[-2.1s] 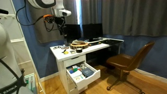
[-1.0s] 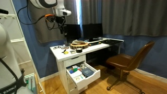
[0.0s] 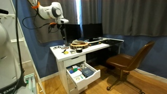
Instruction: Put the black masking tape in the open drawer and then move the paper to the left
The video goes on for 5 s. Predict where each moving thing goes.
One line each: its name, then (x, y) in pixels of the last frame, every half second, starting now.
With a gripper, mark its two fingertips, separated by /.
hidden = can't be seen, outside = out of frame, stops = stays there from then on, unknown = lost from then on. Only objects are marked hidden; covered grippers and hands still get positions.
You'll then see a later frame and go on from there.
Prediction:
gripper: (65, 40)/(64, 38) (65, 40)/(64, 38) (66, 40)/(65, 38) (68, 43)/(68, 41) (73, 44)/(73, 42) (77, 47)/(76, 44) (78, 49)/(78, 47) (79, 51)/(79, 49) stops

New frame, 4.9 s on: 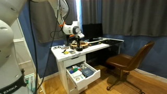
black masking tape roll: (79, 49) (78, 55) (76, 64) (77, 65) (78, 68) (79, 74) (78, 77) stops
gripper: (79, 49)/(79, 49) (78, 56)/(78, 56) (75, 65)/(75, 65) (76, 67)/(76, 66) (77, 69)/(78, 69) (78, 75)/(78, 75) (78, 78)/(78, 78) (78, 79)/(78, 78) (78, 75)/(79, 72) (78, 73)/(78, 70) (78, 74)/(78, 73)

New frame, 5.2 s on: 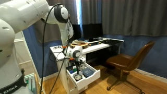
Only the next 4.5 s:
white paper: (78, 74) (78, 72) (78, 71) (77, 70) (77, 70) (75, 69) (76, 70) (76, 71) (76, 73) (77, 74)
gripper: (78, 73)/(78, 73) (78, 71)/(78, 71) (78, 68)/(78, 68) (76, 68)/(76, 68) (76, 68)/(76, 68) (75, 67)/(75, 67) (75, 68)/(75, 68) (76, 68)/(75, 68) (76, 68)/(75, 68) (77, 65)/(75, 65)

